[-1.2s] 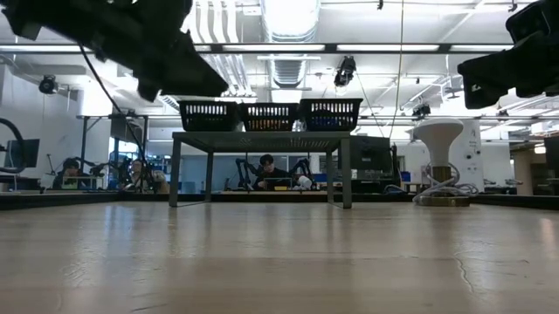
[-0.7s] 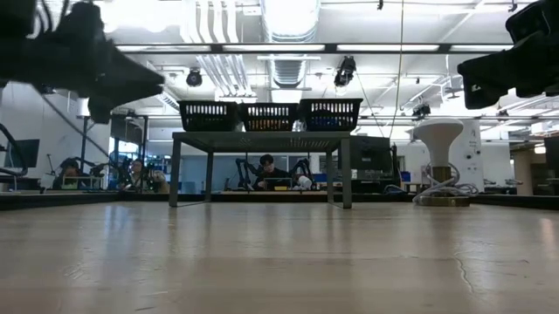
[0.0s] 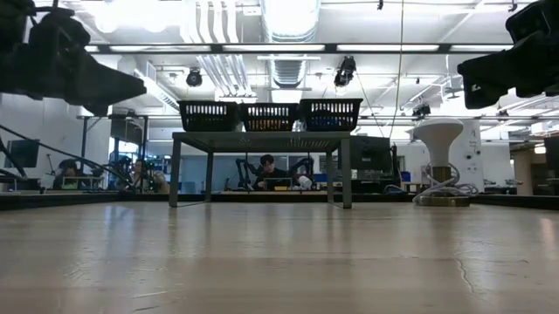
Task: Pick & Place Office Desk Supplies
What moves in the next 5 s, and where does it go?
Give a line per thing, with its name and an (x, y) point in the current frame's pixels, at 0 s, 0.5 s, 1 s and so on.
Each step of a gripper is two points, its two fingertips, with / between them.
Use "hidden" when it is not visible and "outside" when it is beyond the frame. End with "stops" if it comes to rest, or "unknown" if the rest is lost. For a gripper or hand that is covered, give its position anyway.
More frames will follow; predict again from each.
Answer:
robot's left gripper: (147, 91)/(143, 86) (144, 79)/(140, 72) stops
robot's right gripper: (463, 67)/(460, 69) (463, 67)/(460, 69) (463, 67)/(460, 69) (463, 66)/(460, 67) (450, 69)/(448, 71) stops

